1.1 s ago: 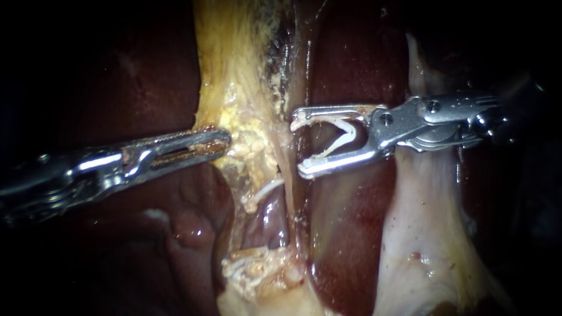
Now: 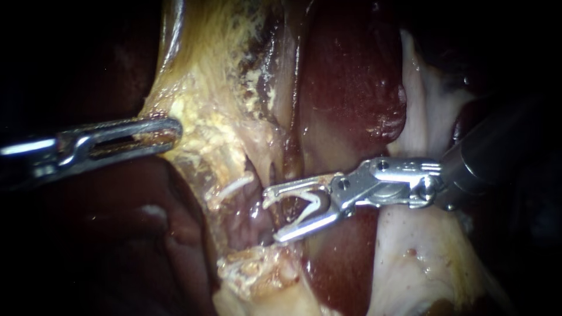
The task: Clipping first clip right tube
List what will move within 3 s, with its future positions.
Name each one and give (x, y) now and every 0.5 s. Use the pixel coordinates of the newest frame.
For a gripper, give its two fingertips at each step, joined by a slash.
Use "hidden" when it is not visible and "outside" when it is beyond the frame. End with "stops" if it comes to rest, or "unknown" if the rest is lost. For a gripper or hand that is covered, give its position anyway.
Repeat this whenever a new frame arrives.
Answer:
white surgical clip: (297, 209) (305, 208) (302, 212) (290, 225) (282, 237) (277, 246) (274, 252)
right gripper: (264, 194)/(276, 239) (273, 195)/(285, 239) (271, 199)/(283, 241) (261, 212)/(273, 255) (254, 228)/(264, 264) (249, 246)/(255, 266) (247, 256)/(250, 268)

